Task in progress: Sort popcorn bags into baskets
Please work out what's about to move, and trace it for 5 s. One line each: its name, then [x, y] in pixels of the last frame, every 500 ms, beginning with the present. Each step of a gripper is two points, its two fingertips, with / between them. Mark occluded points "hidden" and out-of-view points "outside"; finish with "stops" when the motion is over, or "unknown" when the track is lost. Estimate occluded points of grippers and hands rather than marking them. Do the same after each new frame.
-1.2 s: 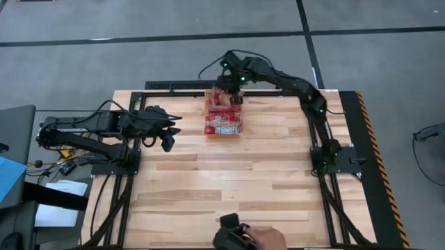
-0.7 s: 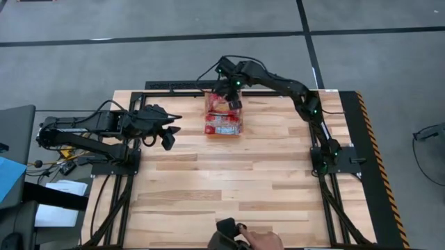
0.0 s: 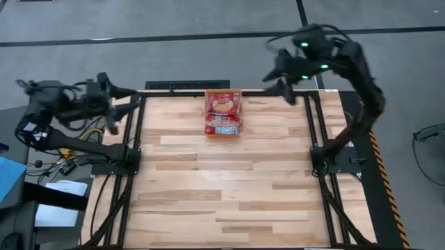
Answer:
robot's left gripper: [141, 90]/[144, 101] [126, 109]/[124, 117] [162, 127]/[161, 135] [174, 138]/[174, 144] stops
robot's right gripper: [262, 90]/[261, 80] [291, 114]/[288, 103] [295, 134]/[291, 126] [284, 147]/[281, 138] [279, 155]/[277, 147] stops

